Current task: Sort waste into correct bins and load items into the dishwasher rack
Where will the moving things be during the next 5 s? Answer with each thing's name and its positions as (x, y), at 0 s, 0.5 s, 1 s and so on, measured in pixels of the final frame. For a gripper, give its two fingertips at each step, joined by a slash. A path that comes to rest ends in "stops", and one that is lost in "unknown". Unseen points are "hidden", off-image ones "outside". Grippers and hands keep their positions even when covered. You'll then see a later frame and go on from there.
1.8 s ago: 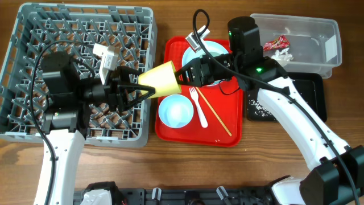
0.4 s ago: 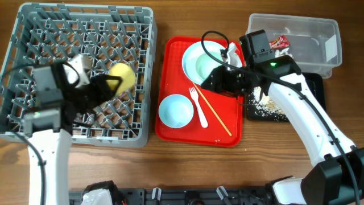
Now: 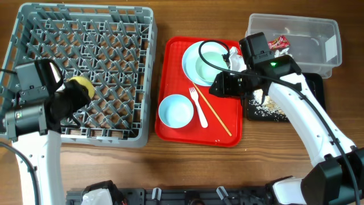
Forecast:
yellow cup: (81, 88) (89, 102) (98, 110) (96, 109) stops
light blue bowl: (176, 111) (176, 111) (176, 111) (176, 111) (176, 111) (176, 110) (177, 110) (170, 93) (151, 70) (115, 55) (102, 57)
robot's left gripper: (71, 99)/(84, 91) (80, 106)/(92, 99) (77, 112)/(103, 96) (110, 86)/(137, 77) (174, 91)/(198, 96) (189, 112)/(202, 116) (192, 114)/(196, 115) (193, 111)/(193, 111) (169, 65)/(169, 65) (121, 49)/(121, 48) (98, 48)/(98, 48)
robot's right gripper: (210, 91)/(220, 93) (210, 91)/(220, 93) (203, 90)/(227, 93) (209, 92)/(234, 97) (235, 91)/(262, 102) (239, 90)/(266, 101) stops

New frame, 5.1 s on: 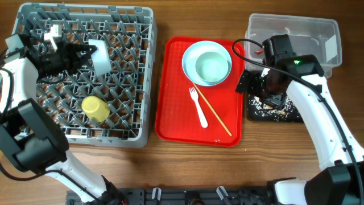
light blue bowl: (100, 58) (101, 52) (102, 56) (98, 61) (94, 65) (94, 65) hidden (94, 65) stops
pale green bowl: (212, 67) (212, 67) (212, 67) (212, 67) (212, 67) (212, 67) (212, 67) (210, 66) (202, 65) (192, 67) (185, 57)
light blue plate: (206, 63) (206, 63) (206, 63) (206, 63) (206, 63) (206, 63) (206, 63) (206, 63) (206, 63) (198, 64) (193, 64)
robot's left gripper: (96, 48)/(96, 48) (94, 44)/(94, 44) (96, 48)/(96, 48) (90, 63)/(91, 54) (73, 74)/(75, 55) (100, 58)/(116, 47) (175, 39)/(199, 48) (214, 53)/(236, 67) (201, 75)/(212, 81) (202, 75)/(205, 76) (203, 70)/(203, 70)
robot's right gripper: (239, 90)/(266, 102) (239, 90)/(266, 102) (239, 90)/(266, 102) (239, 90)/(266, 102) (239, 90)/(266, 102) (242, 91)/(269, 103) (266, 93)/(292, 110) (269, 94)/(295, 111) stops

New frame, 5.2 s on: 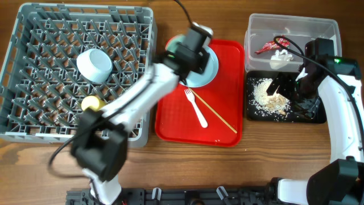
pale green bowl: (182, 50) (137, 23) (135, 24) (132, 26) (130, 28) (128, 31) (117, 39) (113, 42) stops
robot's left gripper: (197, 52)/(197, 52) (145, 19)/(145, 19) (129, 25)/(129, 25) (119, 22)/(119, 22) (128, 20)/(128, 20) (125, 23)/(125, 23) (98, 30)/(95, 16) (88, 28)/(84, 14) (105, 38)/(117, 20) (148, 61)/(174, 54) (180, 87)/(205, 85)

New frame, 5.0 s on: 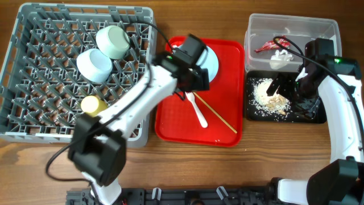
white plastic fork: (196, 108) (196, 108) (196, 108) (195, 108) (195, 108) (195, 108) (195, 108) (195, 108) (193, 109) (187, 112) (187, 113)
robot's left gripper: (180, 87)/(205, 85) (182, 101)/(204, 100) (181, 100)/(203, 100) (184, 100)/(199, 99) (184, 101)/(193, 101) (184, 101)/(192, 101) (184, 101)/(192, 101) (185, 99)/(194, 99) (188, 96)/(193, 96) (189, 96)/(191, 96) (189, 97)/(190, 97)

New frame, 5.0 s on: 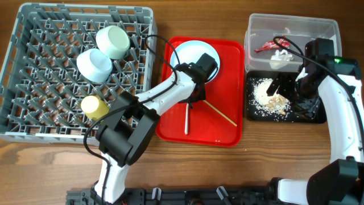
white plastic fork: (187, 113) (186, 113) (185, 114) (173, 107) (143, 87) (136, 82) hidden hidden (142, 83) stops
wooden chopstick: (210, 105) (210, 105) (210, 105) (210, 105) (210, 105) (210, 105) (210, 105) (210, 105) (210, 105) (207, 109) (201, 109)
robot's left gripper: (189, 97)/(190, 97) (189, 97)/(190, 97) (189, 97)/(190, 97) (181, 95)/(181, 95) (142, 59)/(142, 59) (131, 60)/(139, 59) (154, 67)/(171, 63) (201, 90)/(218, 86) (206, 104)/(221, 101) (206, 108)/(209, 107) (200, 108)/(201, 108)

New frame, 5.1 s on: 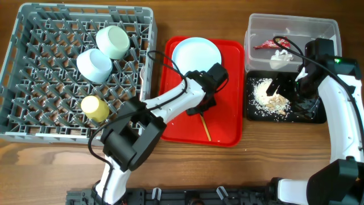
light blue plate: (196, 59) (196, 59) (196, 59) (196, 59) (196, 59) (196, 59) (195, 60) (190, 66) (188, 70) (188, 72) (189, 73)
wooden chopstick: (200, 109) (176, 94) (152, 80) (138, 73) (136, 79) (137, 73) (137, 69) (137, 69) stops
robot's left gripper: (199, 108)/(199, 108) (181, 78)/(181, 78) (144, 63)/(144, 63) (139, 64)/(142, 65) (139, 57)/(159, 60) (192, 48)/(212, 58) (198, 78)/(212, 86) (201, 83)/(206, 86) (207, 86)/(207, 86) (209, 80)/(209, 80) (209, 61)/(209, 61)

